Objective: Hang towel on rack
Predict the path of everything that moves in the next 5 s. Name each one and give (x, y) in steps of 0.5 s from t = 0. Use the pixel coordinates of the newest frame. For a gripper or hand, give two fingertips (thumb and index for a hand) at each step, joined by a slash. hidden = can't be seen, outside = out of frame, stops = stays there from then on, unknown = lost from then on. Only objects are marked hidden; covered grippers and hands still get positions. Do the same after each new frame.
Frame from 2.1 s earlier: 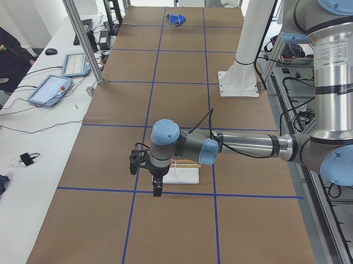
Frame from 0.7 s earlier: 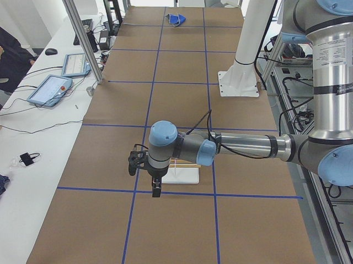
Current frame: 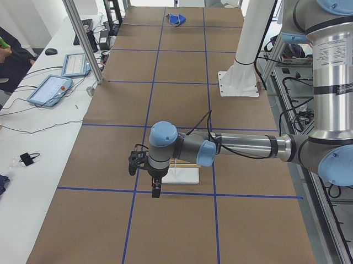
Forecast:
reacher pole with green handle: (1, 37) hidden hidden hidden (8, 23) hidden hidden hidden (1, 26) (6, 23) hidden
robot's right gripper: (178, 4)/(179, 0) (178, 4)/(179, 0) (177, 4)/outside (178, 5)/(178, 0) (178, 5)/(178, 0) (179, 6)/(179, 1) (179, 7)/(179, 2) (180, 11)/(179, 7) (181, 13)/(180, 9) (181, 17)/(180, 12) (181, 18)/(180, 14)

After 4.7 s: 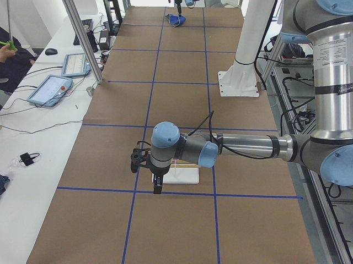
blue towel: (176, 20) (176, 20) (176, 20) (176, 20) (173, 17) (170, 15) (167, 14) (165, 17) (166, 27) (168, 36) (174, 47)
reacher pole with green handle: (9, 21) hidden hidden hidden hidden (7, 20) hidden hidden hidden (1, 26) hidden
human hand on the left: (10, 46)/(15, 52) (5, 46)/(8, 50) (2, 46)/(4, 49) (4, 46)/(10, 52) (6, 45)/(11, 51) (7, 45)/(13, 51) (5, 45)/(10, 51) stops
robot's left gripper: (156, 191)/(158, 171) (155, 190)/(157, 170) (155, 189)/(156, 170) (154, 189)/(156, 169) (154, 188)/(156, 169) (152, 180)/(153, 161) (140, 155)/(139, 138) (139, 121)/(135, 106) (146, 93)/(138, 81) (157, 73)/(147, 62) (165, 67)/(156, 58)
robot's right gripper: (181, 17)/(180, 13) (181, 19)/(180, 14) (180, 19)/(179, 16) (179, 19)/(179, 19) (175, 17)/(175, 17) (170, 9)/(170, 9) outside outside (161, 6)/(161, 6) (167, 21)/(167, 21) (174, 34)/(174, 34)

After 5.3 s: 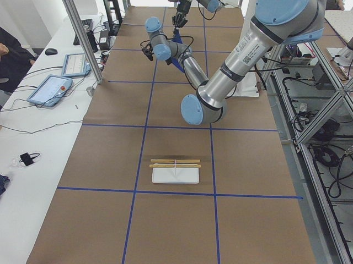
blue towel: (178, 53) (179, 55) (180, 57) (181, 59) (181, 59) (181, 59) (179, 60) (174, 62) (169, 63) (164, 63) (162, 70)
robot's left gripper: (169, 65)/(161, 55) (169, 59)/(162, 50) (172, 57)/(165, 48) (174, 58)/(168, 50) (173, 57)/(170, 54) (172, 56)/(172, 56) (172, 56)/(171, 56) (169, 58)/(169, 57) (166, 58)/(166, 58) (162, 54)/(162, 54) (156, 55)/(156, 55)
robot's right gripper: (175, 35)/(175, 34) (177, 37)/(177, 37) (179, 39)/(179, 39) (179, 40)/(179, 40) (179, 40)/(179, 40) (179, 40)/(179, 40) (179, 40)/(179, 40) (179, 40)/(179, 40) (179, 41)/(179, 41) (179, 40)/(177, 40) (180, 37)/(173, 35)

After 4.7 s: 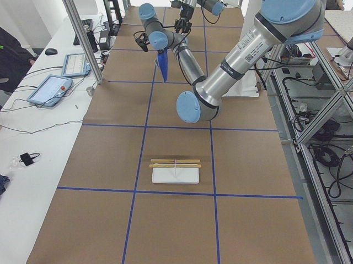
blue towel: (162, 64) (162, 74) (162, 84) (164, 100) (168, 120) (173, 140) (177, 148) (182, 151) (184, 155) (180, 160) (178, 163)
reacher pole with green handle: hidden hidden hidden hidden hidden hidden hidden hidden (4, 38) (9, 38) (15, 36)
robot's left gripper: (160, 53)/(160, 53) (154, 59)/(153, 59) (155, 71)/(155, 70) (161, 90)/(161, 90) (163, 115)/(163, 114) (169, 130)/(169, 130) (179, 127)/(180, 127) (181, 129)/(181, 129) (179, 143)/(179, 143) (172, 149)/(172, 149) (166, 152)/(166, 151)
robot's right gripper: (180, 40)/(176, 38) (176, 34)/(170, 31) (170, 28)/(165, 24) (164, 22)/(160, 18) (157, 13)/(153, 5) (156, 8)/(153, 1) stops

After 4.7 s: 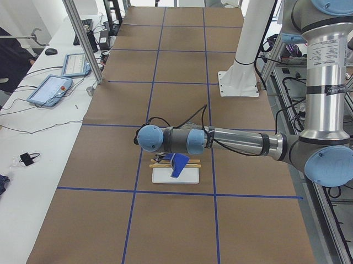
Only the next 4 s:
reacher pole with green handle: (11, 37) (17, 35) (24, 32) (28, 29) (26, 27) (25, 28) (23, 29) (21, 28) (20, 27)
robot's left gripper: (168, 150)/(168, 150) (167, 153)/(168, 152) (171, 154)/(171, 154) (171, 154)/(171, 154) (168, 157)/(170, 152) (161, 161)/(170, 145) (142, 163)/(153, 145) (133, 180)/(140, 159) (141, 197)/(146, 175)
robot's right gripper: (157, 7)/(154, 1) (157, 7)/(154, 1) (157, 7)/(154, 1) (157, 7)/(154, 2) (157, 8)/(154, 2) (157, 7)/(154, 2) (155, 3)/outside outside (169, 0)/outside

